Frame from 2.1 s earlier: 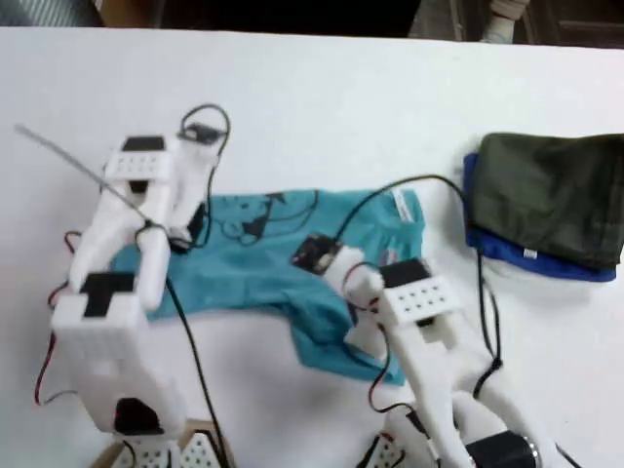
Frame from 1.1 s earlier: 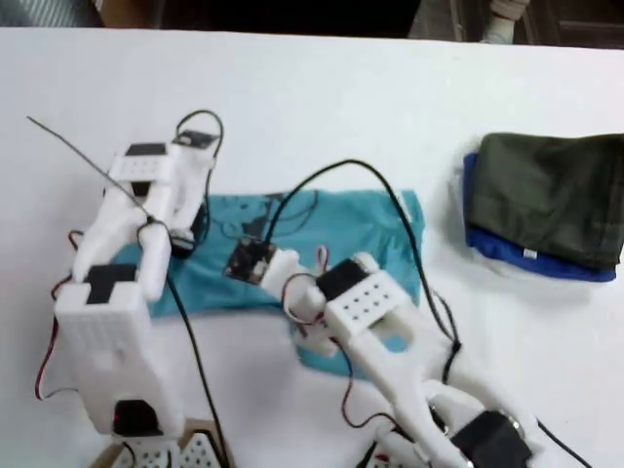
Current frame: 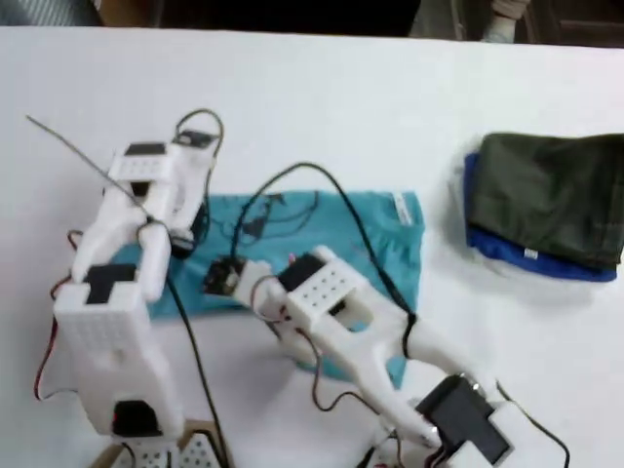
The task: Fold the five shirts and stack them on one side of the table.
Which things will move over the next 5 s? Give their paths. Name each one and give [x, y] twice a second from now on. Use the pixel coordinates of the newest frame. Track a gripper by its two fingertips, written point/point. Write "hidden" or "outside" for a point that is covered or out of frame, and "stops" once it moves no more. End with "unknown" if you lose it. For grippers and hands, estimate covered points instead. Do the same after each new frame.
right gripper: [299, 337]/[304, 348] [305, 326]/[310, 335] [312, 315]/[316, 323] [320, 310]/[325, 318] [309, 337]/[314, 345] [309, 338]/[314, 346] [382, 244]/[389, 248] [374, 240]/[380, 246] [363, 237]/[369, 246] [350, 274]/[356, 295] [341, 334]/[346, 371]

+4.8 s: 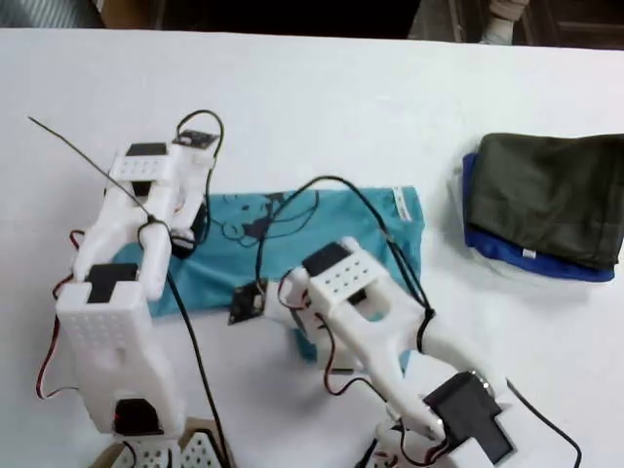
teal printed shirt: [281, 266] [281, 266] [281, 266] [281, 267] [279, 265] [275, 257] [270, 249] [269, 246] stops
right gripper: [341, 331]/[347, 369] [340, 338]/[344, 374] [339, 341]/[342, 370] [339, 346]/[342, 361] [347, 320]/[351, 328] [348, 270]/[354, 276] [347, 231]/[353, 238] [363, 213]/[370, 225] [372, 216]/[381, 236] [373, 243]/[382, 270] [387, 233]/[393, 247]

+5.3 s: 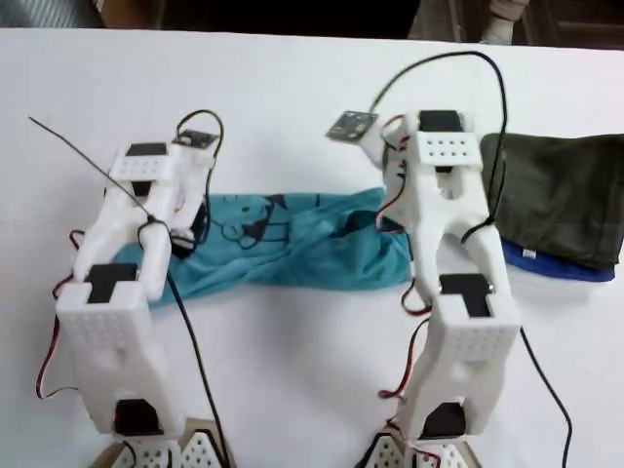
right gripper: [397, 225]/[403, 231] [347, 219]/[354, 245] [341, 225]/[348, 254] [336, 227]/[342, 248] [331, 230]/[337, 241] [312, 229]/[318, 237] [328, 212]/[336, 224] [373, 202]/[380, 219] [371, 209]/[376, 231] stops

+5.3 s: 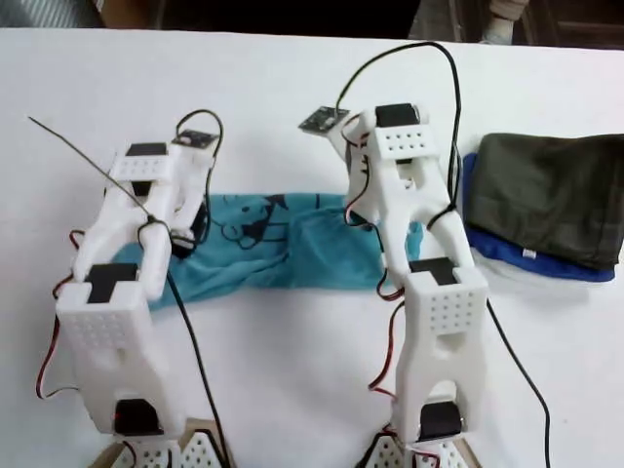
right gripper: [371, 208]/[376, 229] [371, 211]/[376, 227] [371, 215]/[376, 225] [376, 203]/[382, 216] [371, 214]/[376, 235] [364, 216]/[371, 235] [367, 220]/[373, 230] [371, 210]/[377, 216] [374, 199]/[381, 211] [368, 202]/[375, 221] [367, 214]/[373, 229]

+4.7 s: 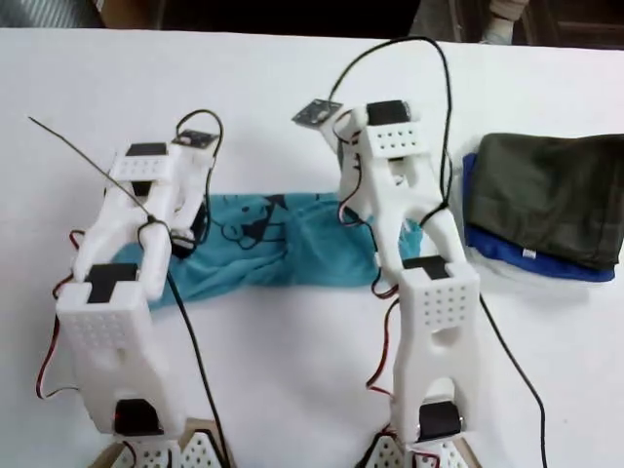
left gripper: [183, 257]/[175, 254] [183, 257]/[175, 254] [183, 257]/[175, 254] [183, 257]/[175, 254] [183, 257]/[175, 254] [183, 257]/[175, 254] [183, 257]/[175, 254] [174, 229]/[165, 226] [163, 240]/[143, 239] [152, 251]/[122, 252] [141, 257]/[115, 258]
right gripper: [364, 206]/[371, 226] [370, 220]/[375, 231] [370, 212]/[375, 218] [380, 200]/[387, 212] [389, 217]/[396, 229] [397, 254]/[404, 260] [396, 227]/[403, 232] [391, 233]/[398, 237] [389, 237]/[395, 241] [386, 242]/[393, 245] [384, 244]/[391, 247]

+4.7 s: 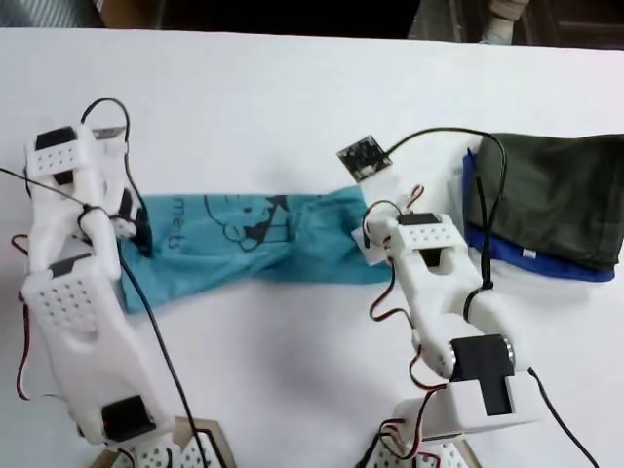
teal printed shirt: [271, 241] [267, 242] [267, 240] [273, 233] [279, 226] [285, 229] [292, 236] [299, 242] stops
left gripper: [148, 255]/[113, 257] [136, 258]/[117, 259] [148, 251]/[138, 250] [195, 228]/[186, 226] [243, 206]/[233, 203] [221, 193]/[210, 191] [182, 181]/[170, 182] [142, 170]/[130, 173] [58, 223]/[45, 227] outside outside
right gripper: [385, 244]/[392, 247] [384, 245]/[391, 248] [394, 247]/[401, 250] [419, 251]/[427, 253] [445, 255]/[453, 257] [445, 255]/[452, 257] [437, 255]/[445, 257] [430, 255]/[438, 257] [327, 209]/[337, 206] [271, 204]/[285, 196] [253, 226]/[277, 210]

